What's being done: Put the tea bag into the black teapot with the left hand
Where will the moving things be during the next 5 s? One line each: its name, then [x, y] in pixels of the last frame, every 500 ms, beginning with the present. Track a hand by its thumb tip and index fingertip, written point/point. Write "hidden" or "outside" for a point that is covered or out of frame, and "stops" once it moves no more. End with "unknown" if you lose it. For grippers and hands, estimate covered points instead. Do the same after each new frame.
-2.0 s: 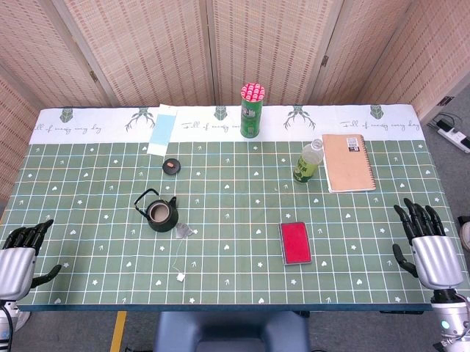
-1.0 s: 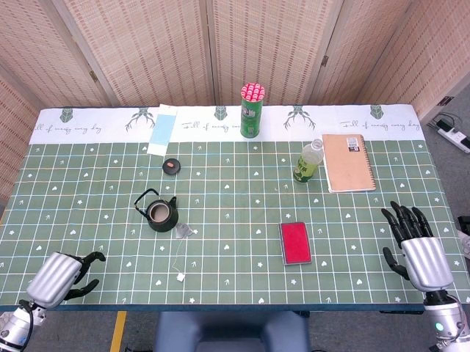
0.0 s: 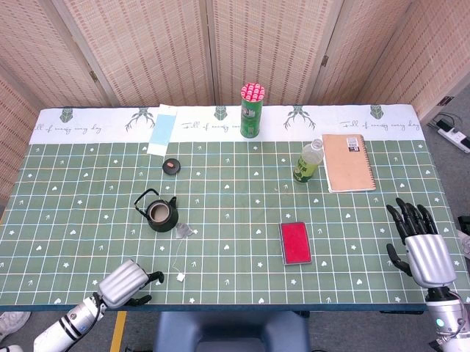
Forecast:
tea bag with string and tag: [183, 231] [183, 231] [183, 231] [183, 231] [183, 231] [183, 231] [183, 231] [183, 231] [183, 231] [171, 231] [153, 224]
left robot hand: [151, 297]/[162, 282] [164, 289]/[175, 273] [176, 288]/[186, 271] [179, 285]/[188, 271] [180, 283]/[187, 272] [180, 280]/[184, 273] [179, 277]/[182, 273] [175, 273]/[177, 269] [163, 252]/[166, 248] [150, 219]/[153, 214] [145, 198]/[148, 192]
right robot hand: [389, 245]/[388, 206] [394, 243]/[395, 204] [397, 243]/[399, 203] [400, 242]/[402, 202] [400, 242]/[402, 202] [401, 242]/[403, 202] [401, 242]/[403, 202] [407, 241]/[413, 201] [416, 239]/[425, 198] [414, 239]/[422, 198] [413, 238]/[421, 197]

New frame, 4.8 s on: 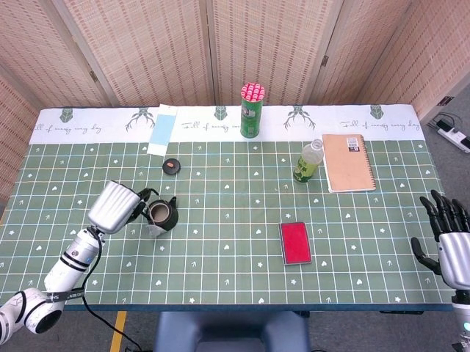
tea bag with string and tag: [156, 230] [149, 217] [159, 211] [167, 207] [163, 208] [159, 210] [151, 212] stops
left robot hand: [144, 203]/[147, 197] [147, 191]/[150, 186] [138, 196]/[141, 190] [125, 200]/[127, 196] [115, 211]/[117, 206] [106, 221]/[107, 217] [92, 225]/[94, 222] [100, 232]/[102, 228] [104, 238]/[104, 218] [108, 244]/[109, 206] [139, 245]/[151, 215]
right robot hand: [413, 238]/[422, 197] [413, 237]/[420, 196] [413, 237]/[421, 196] [413, 237]/[422, 196] [413, 237]/[421, 196] [413, 238]/[420, 197] [412, 238]/[419, 197] [411, 238]/[418, 197] [409, 239]/[416, 198] [407, 240]/[412, 199] [407, 240]/[412, 199]

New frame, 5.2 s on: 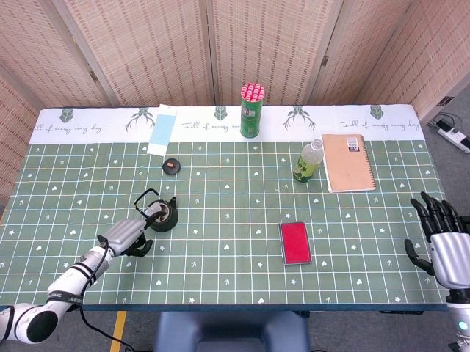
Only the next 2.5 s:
left robot hand: [151, 241]/[164, 213] [149, 237]/[162, 210] [142, 235]/[156, 210] [143, 240]/[157, 216] [148, 235]/[162, 210] [128, 224]/[140, 194]

